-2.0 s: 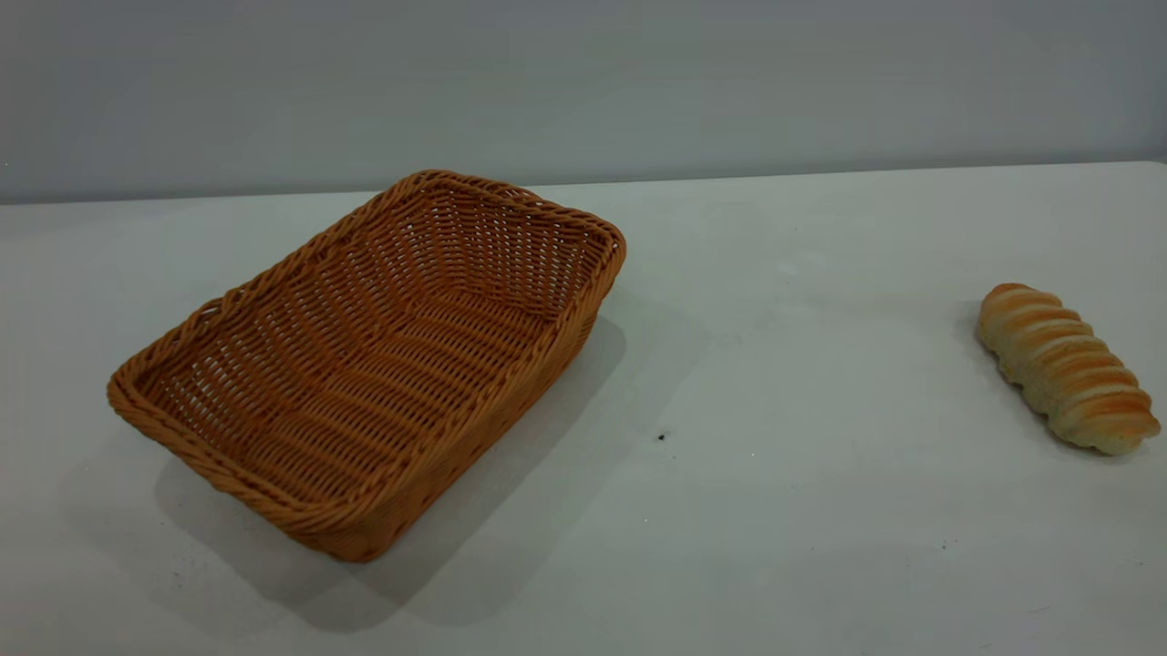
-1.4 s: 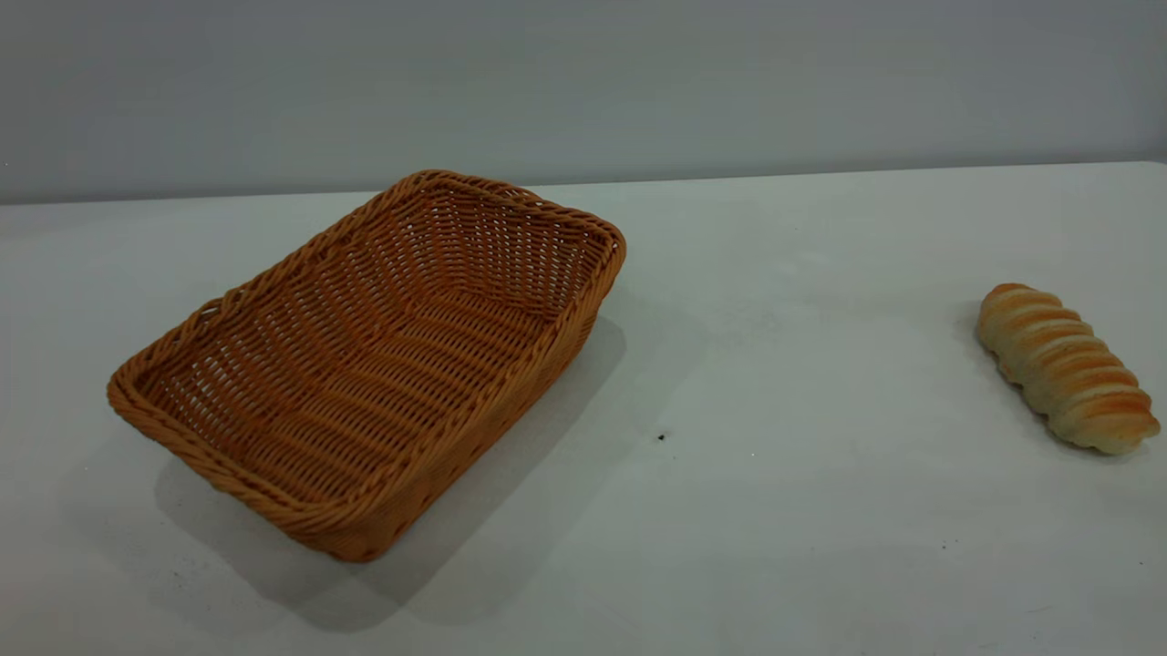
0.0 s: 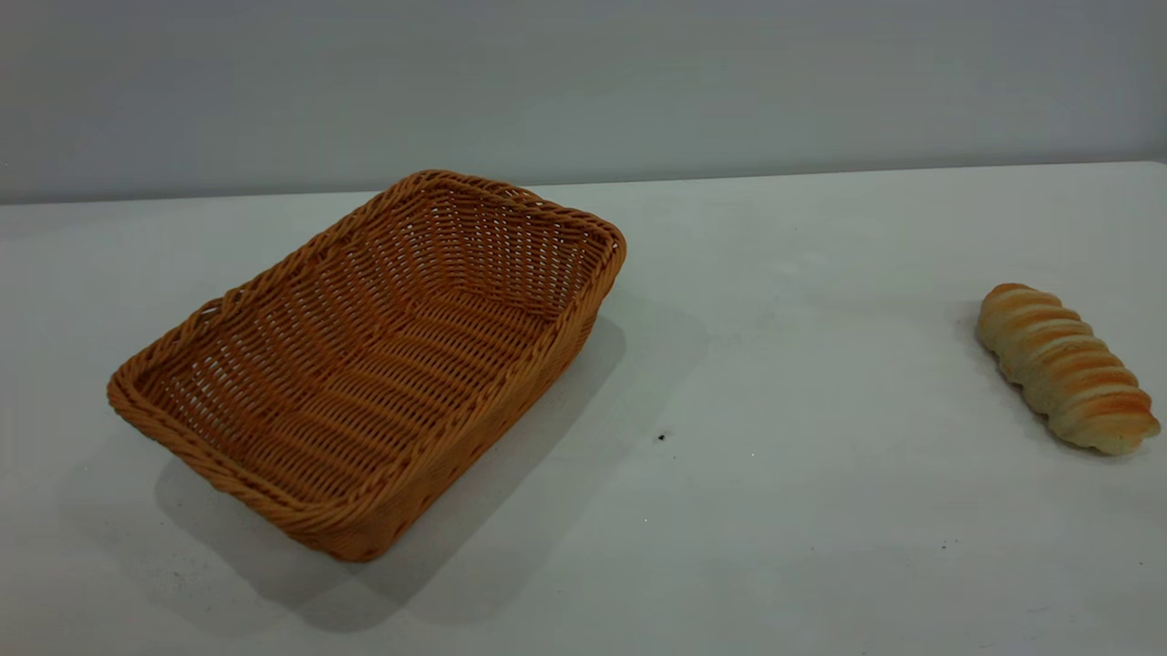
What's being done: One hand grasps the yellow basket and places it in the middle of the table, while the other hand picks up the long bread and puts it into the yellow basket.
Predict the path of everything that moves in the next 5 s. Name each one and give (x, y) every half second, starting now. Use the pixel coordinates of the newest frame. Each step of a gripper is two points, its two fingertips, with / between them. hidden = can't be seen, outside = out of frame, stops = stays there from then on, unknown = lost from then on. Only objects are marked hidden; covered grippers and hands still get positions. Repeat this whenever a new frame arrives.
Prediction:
yellow-brown wicker basket: (370, 361) (370, 361) (370, 361) (370, 361) (370, 361) (370, 361) (390, 354) (425, 343) (489, 366) (510, 298) (527, 335)
robot's left gripper: outside outside outside outside outside/(81, 391) (113, 410)/(193, 361) (162, 457)/(235, 410) (238, 471)/(303, 430) (271, 442)/(285, 434) (270, 323)/(284, 316) (284, 340)/(298, 336)

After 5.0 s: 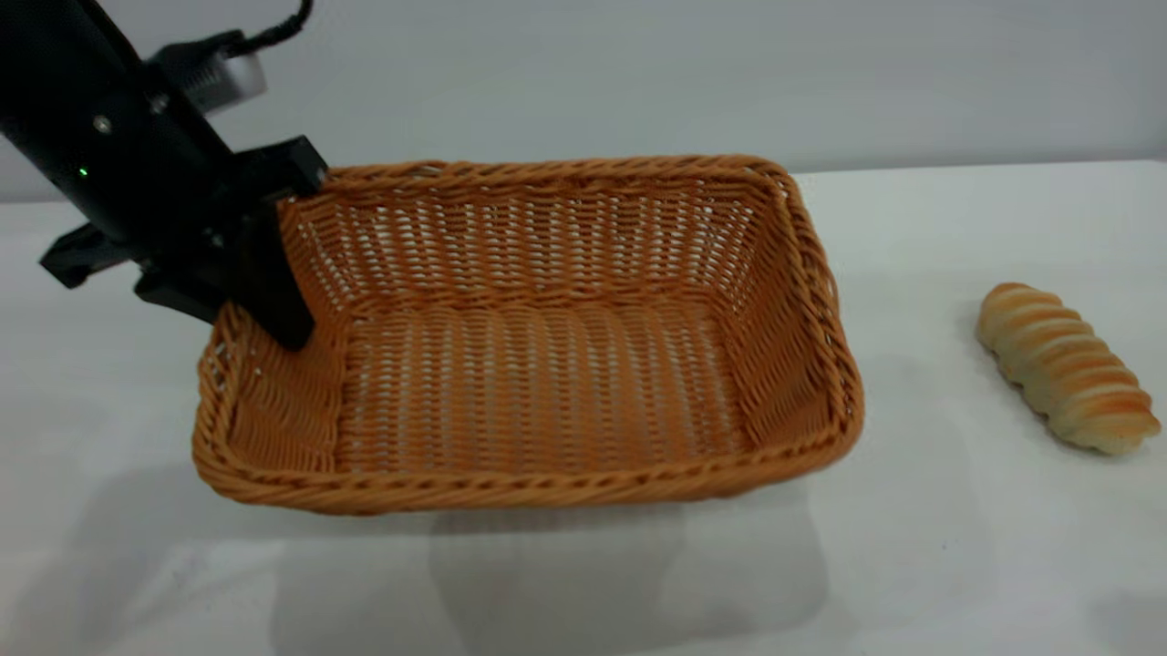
yellow-brown wicker basket: (527, 335) (531, 415) (540, 434) stops
long ridged bread: (1067, 368) (1067, 368) (1067, 368) (1067, 368) (1067, 368) (1067, 369) (1068, 371) (1070, 361) (1078, 310) (897, 312) (716, 314)
robot's left gripper: (284, 340)/(298, 336) (305, 429)/(319, 425) (285, 434)/(355, 422) (265, 336)/(344, 323) (208, 163)/(289, 151) (150, 46)/(235, 28) (148, 63)/(233, 44) (130, 3)/outside outside stops
robot's right gripper: outside outside outside (1095, 230)/outside (1087, 334)/outside (1057, 362)/(1143, 346) (1054, 379)/(1137, 366) (1069, 396)/(1101, 393) (1094, 322)/(1104, 321) (954, 143)/(964, 140) (687, 268)/(696, 263)

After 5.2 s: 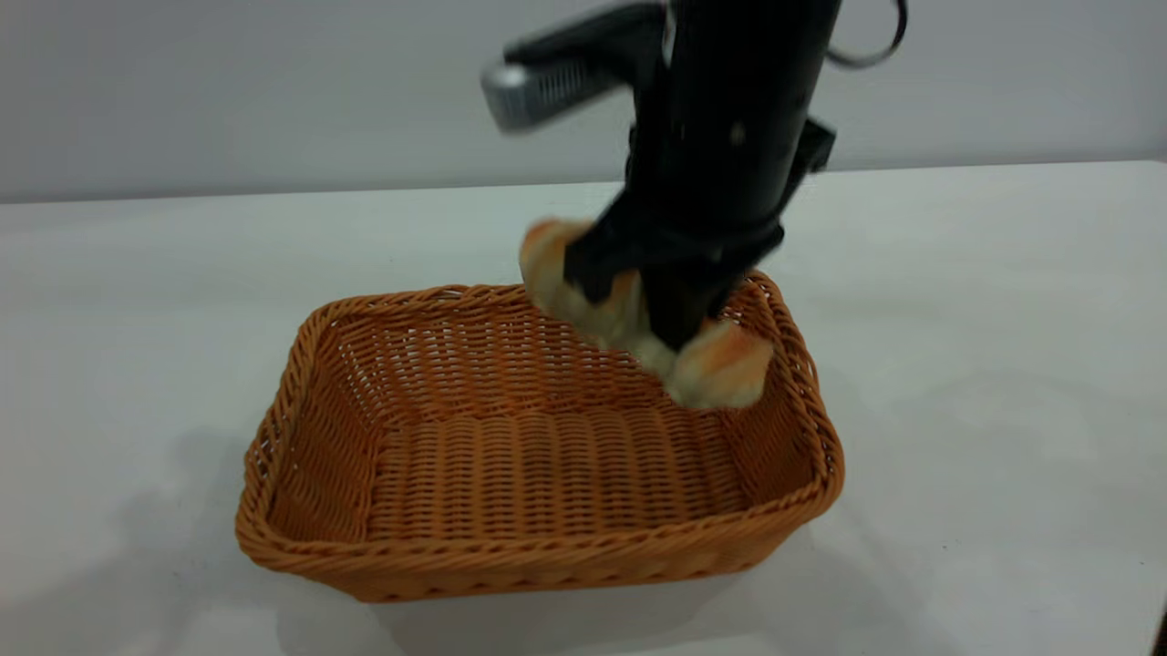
long ridged bread: (644, 315) (642, 425) (642, 474) stops
robot's right gripper: (674, 332)/(682, 327) (636, 387)/(679, 353) (648, 315)/(698, 273) (835, 25)/outside outside outside outside outside outside outside outside

